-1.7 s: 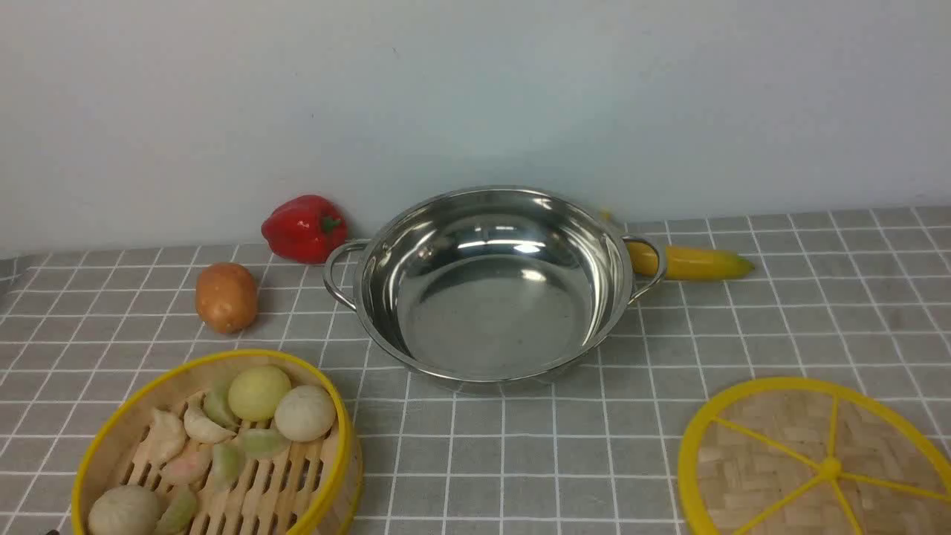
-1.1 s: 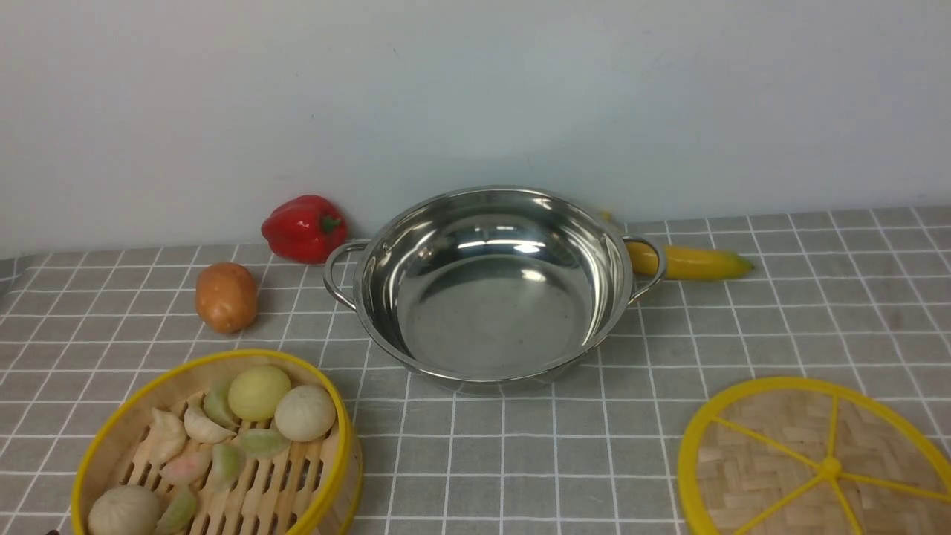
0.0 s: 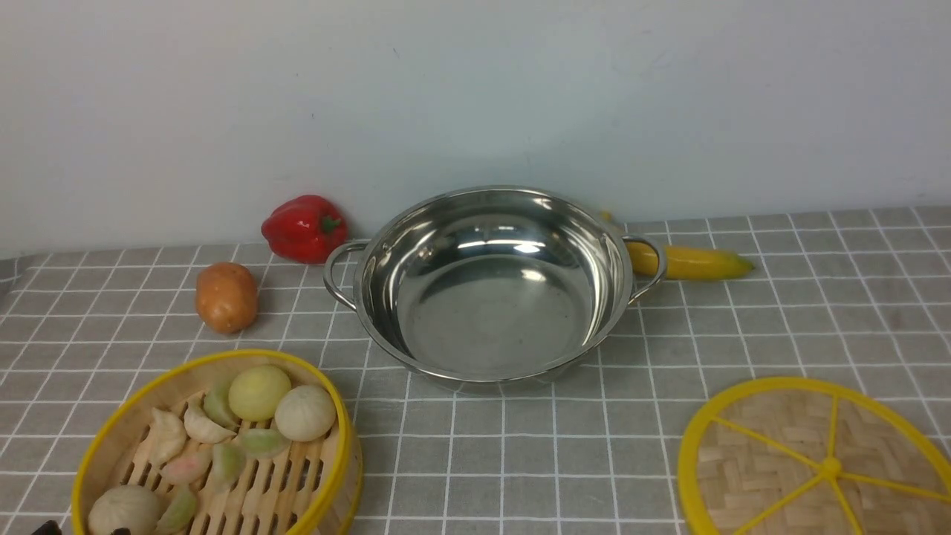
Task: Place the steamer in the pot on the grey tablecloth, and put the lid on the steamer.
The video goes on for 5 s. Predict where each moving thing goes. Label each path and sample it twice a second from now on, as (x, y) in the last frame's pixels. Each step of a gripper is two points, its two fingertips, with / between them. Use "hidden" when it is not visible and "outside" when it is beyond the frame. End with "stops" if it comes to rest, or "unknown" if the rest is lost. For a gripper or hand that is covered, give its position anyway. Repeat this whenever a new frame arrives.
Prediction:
bamboo steamer with buns and dumplings: (217, 467) (217, 467) (217, 467) (217, 467) (217, 467) (217, 467) (215, 468) (220, 452) (230, 392) (328, 270) (436, 233)
robot's left gripper: outside outside/(38, 468) (101, 474)/(159, 502) (235, 457)/(268, 482) (292, 496)/(320, 517) (310, 486)/(340, 505) (312, 519)/(332, 532) outside (291, 437)/(295, 441) (382, 303)/(386, 308) (456, 277)/(457, 283)

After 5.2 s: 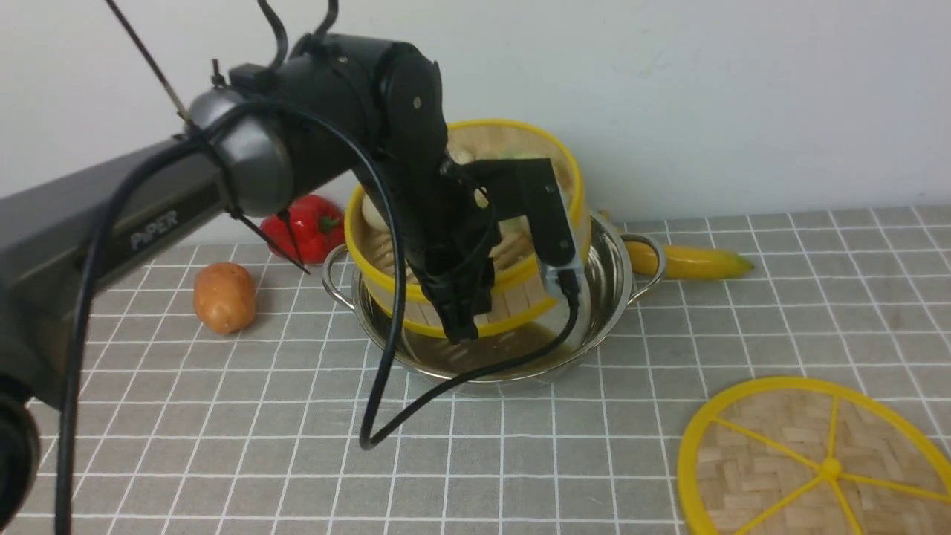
bamboo steamer with buns and dumplings: (467, 230) (476, 258) (485, 282) (488, 287) stops
robot's left gripper: (477, 295)/(478, 301) (494, 328)/(495, 333) (497, 346)/(498, 352) (497, 280)/(511, 331) (370, 40)/(430, 76) outside (68, 156)/(100, 161) outside/(12, 503) outside stops

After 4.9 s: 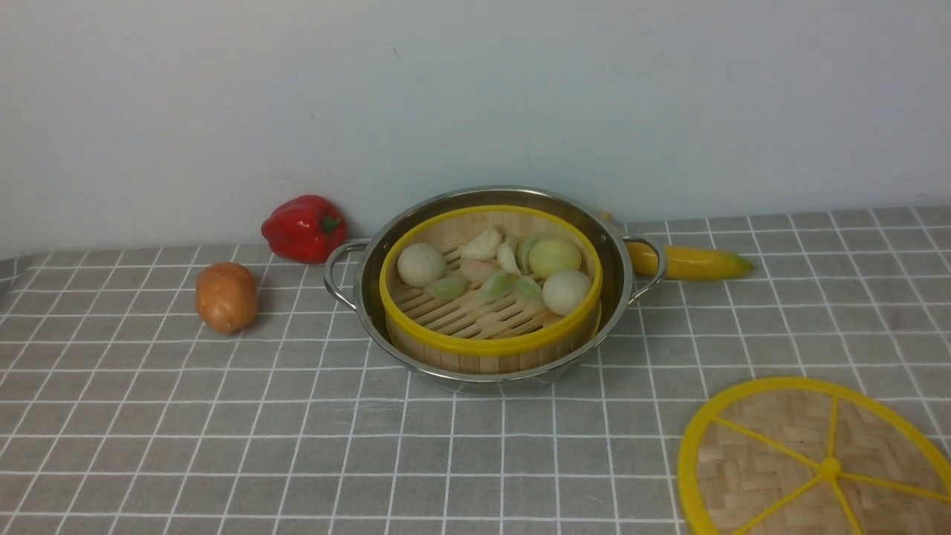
woven lid with yellow rim: (828, 477) (828, 477) (828, 477) (828, 477) (828, 477) (828, 477) (828, 477) (828, 477) (794, 393) (655, 280) (504, 192)
robot's right gripper: outside outside outside outside (885, 339)/(914, 324) (837, 453)/(875, 436) (827, 472)/(863, 449) (819, 481)/(847, 465) (813, 418)/(831, 412) (723, 181)/(740, 171) (531, 180)/(543, 166)

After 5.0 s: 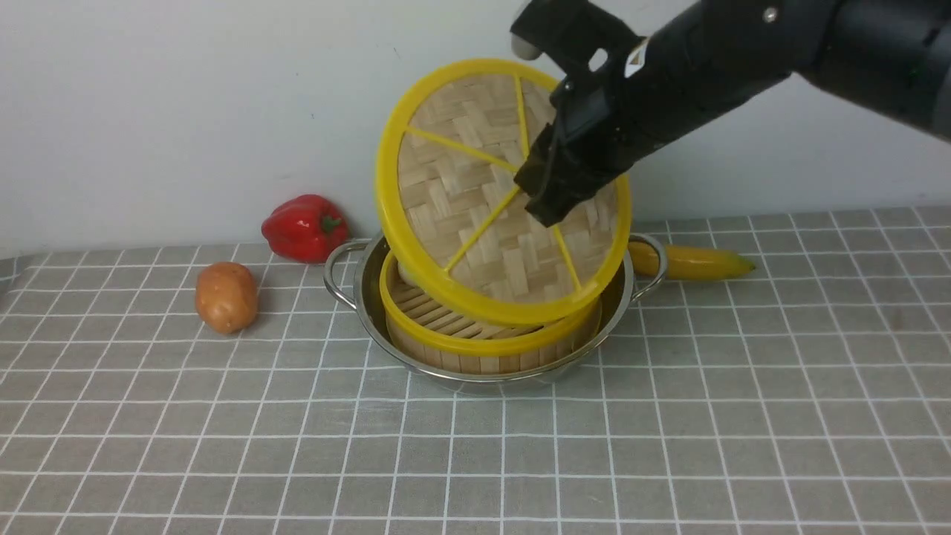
woven lid with yellow rim: (504, 192) (504, 209) (504, 221) (504, 227) (503, 238) (501, 247) (497, 248) (492, 245) (489, 235) stops
robot's right gripper: (531, 180)/(543, 166) (525, 218)/(535, 205) (521, 209)/(531, 196) (518, 206)/(528, 193) (518, 218)/(527, 204) (512, 230)/(521, 217) (505, 231)/(513, 217) (498, 224)/(505, 209) (495, 214)/(503, 200) stops

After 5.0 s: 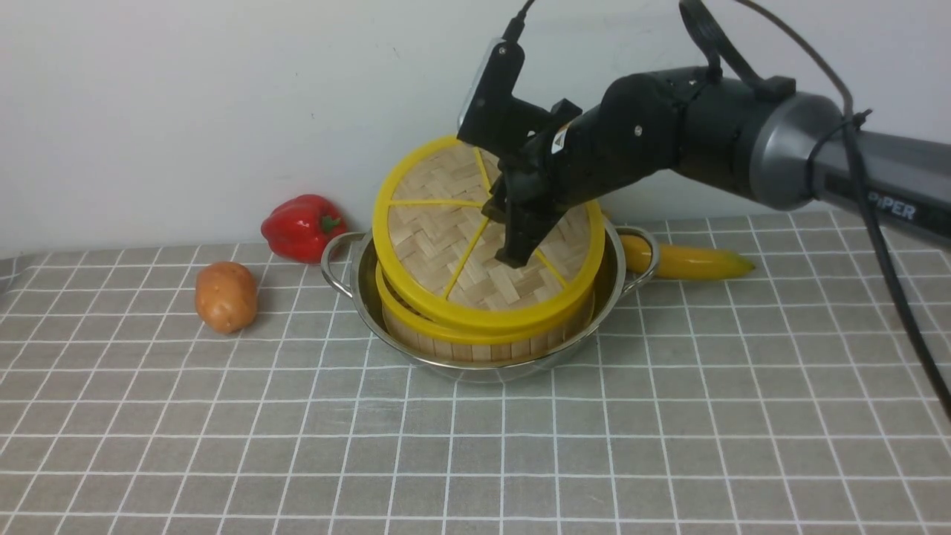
woven lid with yellow rim: (489, 233) (490, 237) (490, 241) (493, 220) (482, 230) (479, 237) (498, 223) (489, 213) (490, 217) (490, 227) (490, 232)
robot's right gripper: (495, 213)/(502, 198) (495, 213)/(502, 198) (499, 221)/(506, 206) (504, 193)/(512, 178) (510, 210)/(520, 199) (493, 185)/(502, 171) (509, 204)/(515, 189) (501, 197)/(506, 181) (502, 202)/(508, 186) (500, 210)/(506, 195) (500, 213)/(504, 198)

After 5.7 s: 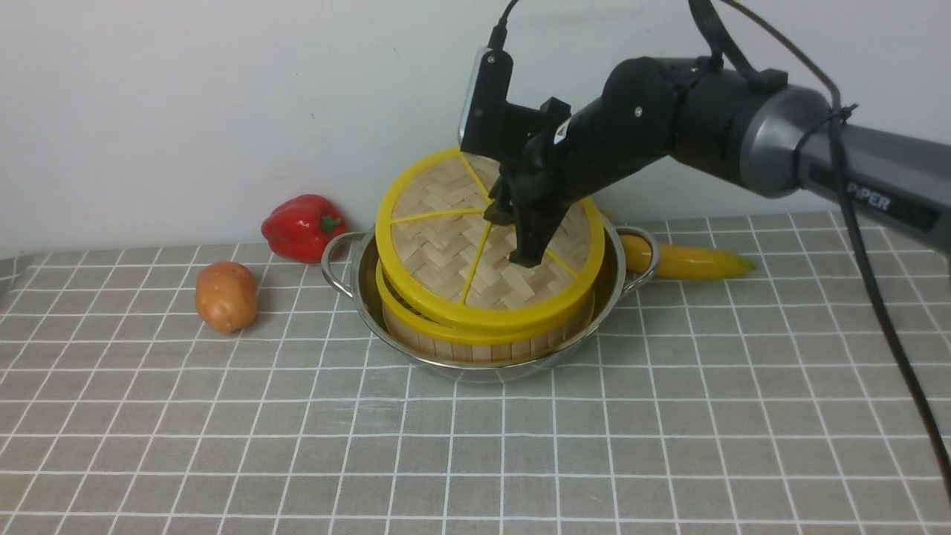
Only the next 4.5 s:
robot's right gripper: (496, 218)/(501, 203) (494, 218)/(498, 203) (488, 217)/(493, 200) (484, 212)/(492, 187) (481, 216)/(490, 192) (479, 259)/(489, 237) (477, 267)/(487, 245) (464, 267)/(472, 244) (467, 230)/(476, 206) (496, 244)/(505, 221)

